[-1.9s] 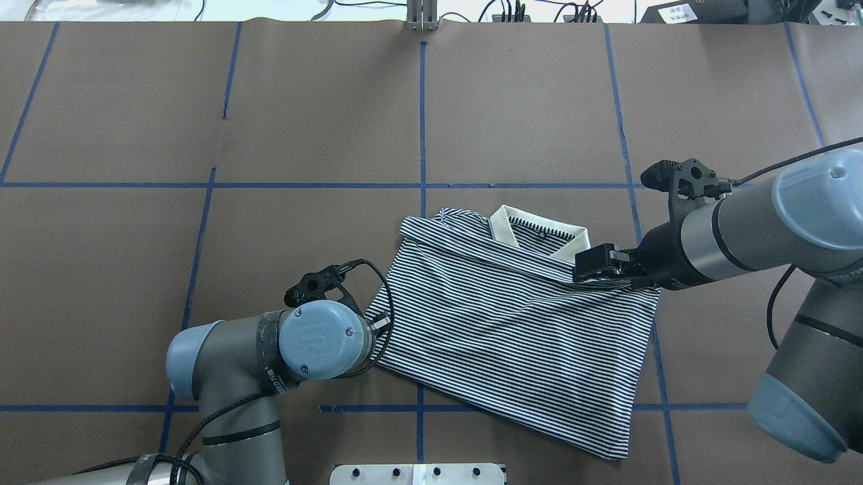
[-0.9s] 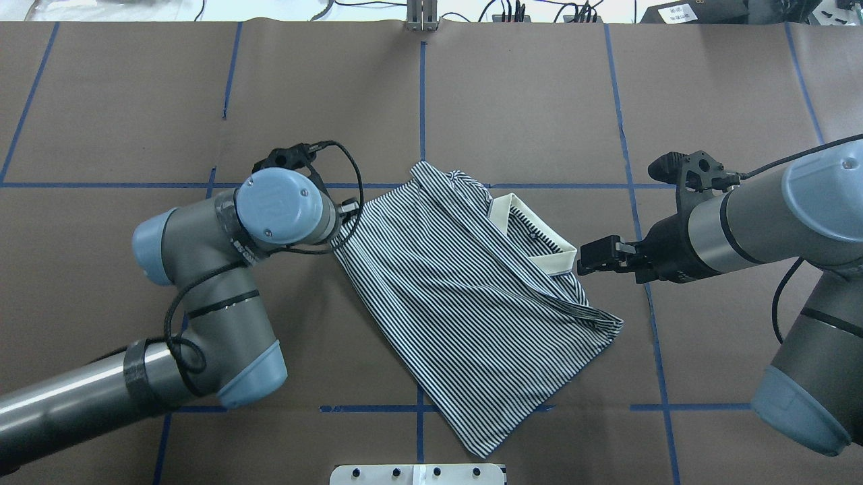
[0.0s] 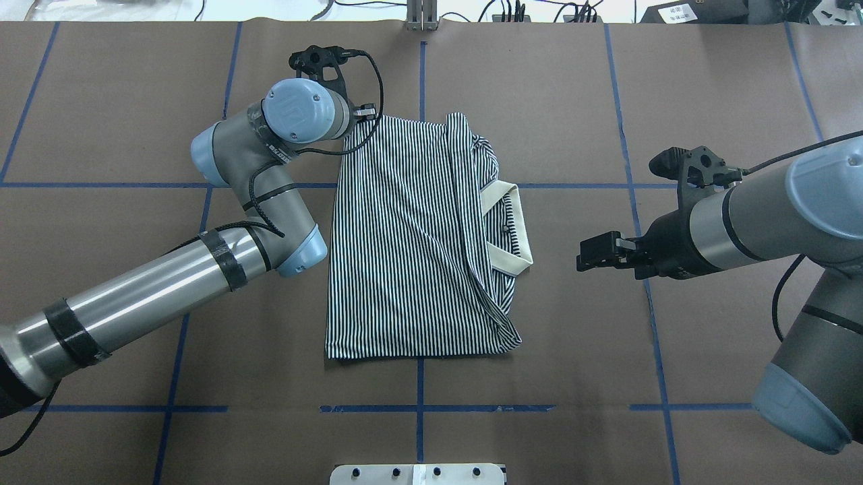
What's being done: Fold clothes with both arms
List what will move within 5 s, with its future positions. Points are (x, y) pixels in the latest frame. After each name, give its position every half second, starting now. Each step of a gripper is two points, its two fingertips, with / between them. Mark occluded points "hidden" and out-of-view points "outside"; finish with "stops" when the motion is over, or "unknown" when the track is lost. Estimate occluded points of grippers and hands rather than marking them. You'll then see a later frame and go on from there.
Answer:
robot's left gripper: (350, 119)/(351, 119) (341, 114)/(360, 112) (325, 123)/(369, 119) (284, 146)/(333, 148) (246, 166)/(297, 172) (228, 176)/(281, 180) (229, 178)/(282, 181) (233, 178)/(285, 180) (240, 175)/(293, 176) stops
robot's right gripper: (579, 264)/(632, 272) (580, 261)/(633, 269) (554, 244)/(608, 247) (514, 252)/(570, 246) (483, 295)/(536, 284) (476, 321)/(526, 307) (483, 323)/(532, 309) (488, 323)/(536, 309) (518, 312)/(566, 299) (548, 298)/(596, 280) (475, 253)/(523, 236)

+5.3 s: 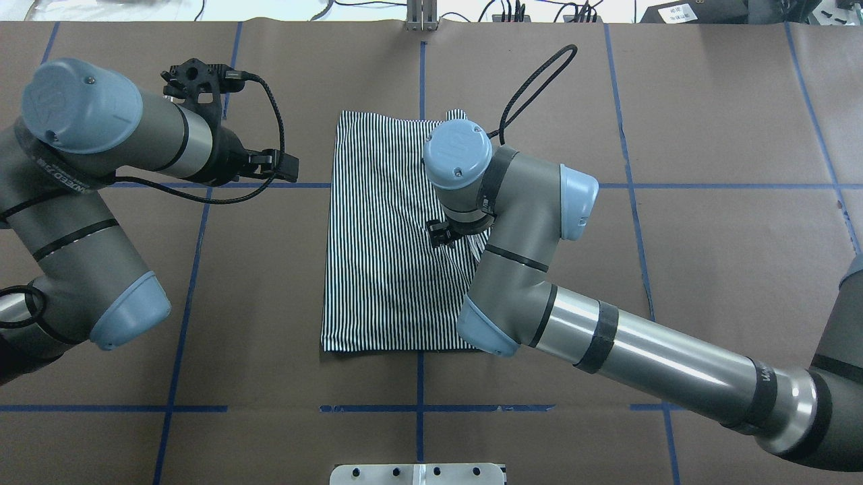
robot's right gripper: (454, 244)/(500, 228) (459, 248)/(504, 232) (470, 247)/(514, 231) (497, 232)/(542, 215) (542, 203)/(586, 182) (488, 166)/(534, 147) (447, 154)/(491, 136) (450, 166)/(492, 148) (453, 174)/(493, 154) (462, 177)/(502, 156) (475, 167)/(515, 145)

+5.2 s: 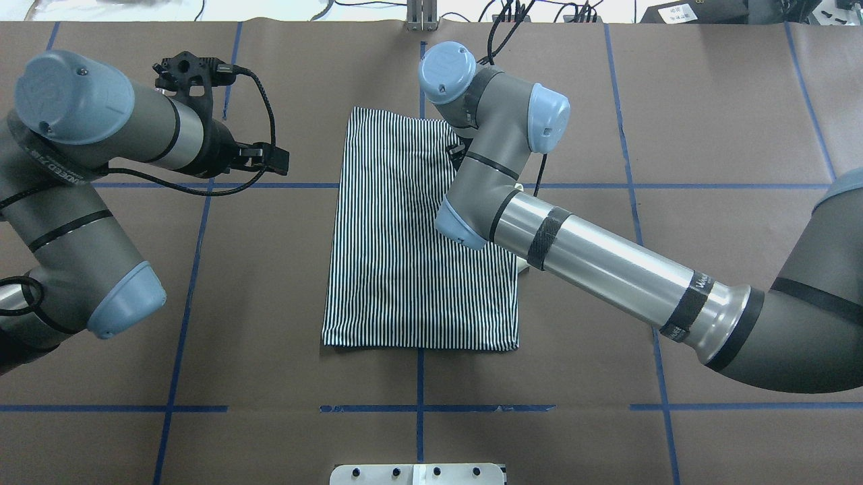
robot's left gripper: (231, 166)/(284, 169) (235, 166)/(288, 168) (236, 167)/(289, 168) (239, 165)/(292, 164) (234, 155)/(288, 152) (236, 153)/(290, 151) (239, 153)/(293, 150) (251, 192)/(304, 179) (283, 275)/(333, 253) (301, 344)/(349, 317) (309, 350)/(354, 323)
robot's right gripper: (477, 167)/(517, 145) (514, 140)/(555, 116) (537, 111)/(580, 88) (490, 131)/(533, 112) (463, 140)/(504, 121) (485, 126)/(525, 105) (515, 111)/(556, 87) (494, 118)/(540, 102) (497, 164)/(550, 164) (500, 191)/(554, 196) (501, 193)/(555, 198)

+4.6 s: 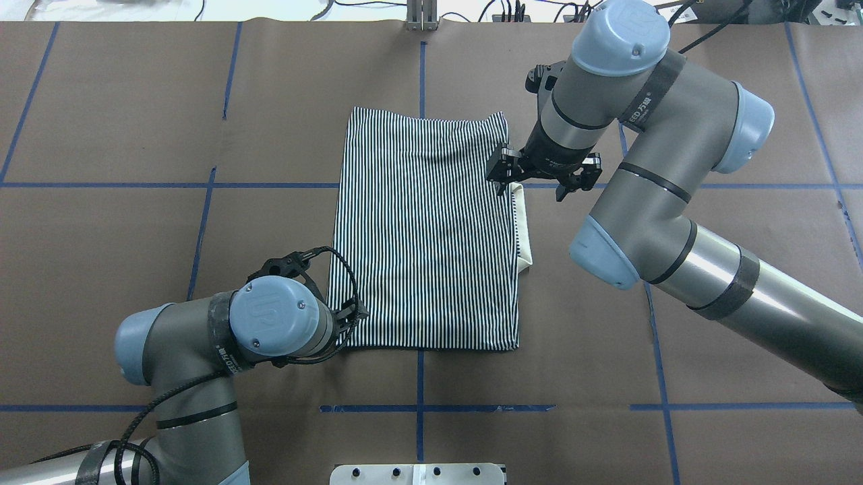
robot's left gripper: (304, 347)/(350, 321) (309, 350)/(354, 323) (316, 346)/(349, 327) (333, 336)/(334, 336) (333, 339)/(334, 339) (338, 358)/(340, 357) stops
robot's right gripper: (501, 192)/(555, 197) (501, 193)/(555, 198) (501, 194)/(555, 198) (501, 194)/(555, 199) (498, 197)/(552, 203) (478, 231)/(532, 246) (454, 281)/(501, 311) (457, 304)/(497, 339) (471, 318)/(510, 352) stops

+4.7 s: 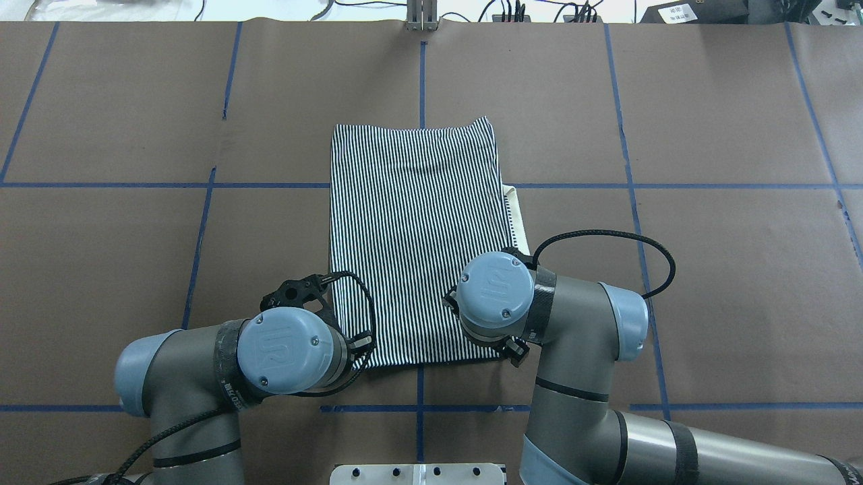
striped shirt with cream collar: (422, 247) (422, 247) (422, 248) (422, 249) (421, 251) (416, 268) (407, 297) (406, 289) (409, 268) (409, 255) (408, 239)
robot's left gripper: (342, 360)/(343, 360) (342, 360)/(343, 360) (342, 360)/(343, 360) (341, 360)/(342, 360) (342, 360)/(343, 359) (347, 386)/(349, 385) (346, 423)/(347, 423) (336, 376)/(338, 376) (334, 331)/(336, 330) (326, 261)/(327, 260) (298, 181)/(320, 167)
robot's right gripper: (464, 317)/(503, 350) (465, 317)/(504, 350) (468, 320)/(502, 348) (481, 333)/(485, 336) (479, 333)/(482, 335) (471, 340)/(474, 343) (464, 375)/(467, 378) (454, 349)/(457, 351) (465, 307)/(468, 309) (443, 243)/(446, 245) (439, 155)/(449, 161)

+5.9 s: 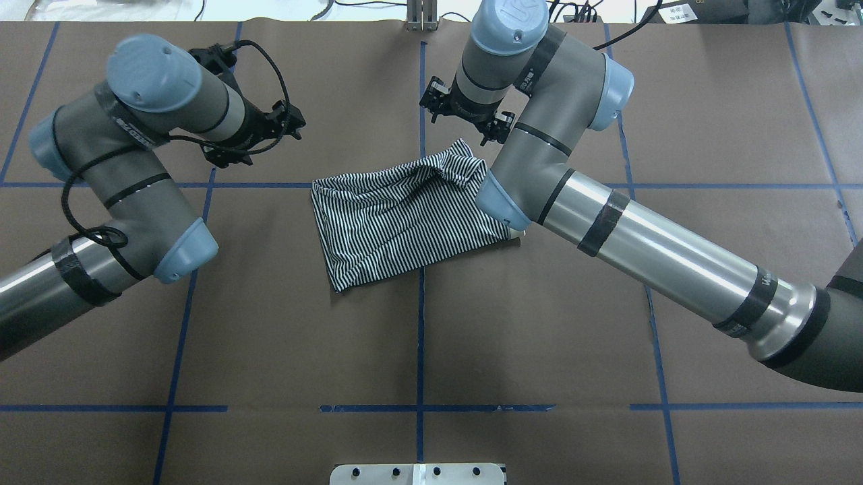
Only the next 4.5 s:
robot's left gripper: (252, 159)/(296, 136) (207, 137)/(254, 117) (202, 137)/(250, 117) (202, 137)/(249, 116) (205, 141)/(253, 119) (273, 173)/(318, 151) (300, 187)/(338, 169) (314, 193)/(331, 185) (318, 192)/(327, 188) (310, 176)/(311, 175)
robot's right gripper: (437, 121)/(481, 141) (427, 181)/(476, 183) (421, 187)/(468, 179) (442, 160)/(485, 148) (482, 106)/(523, 86) (477, 88)/(522, 73) (469, 78)/(517, 71) (470, 78)/(518, 73) stops

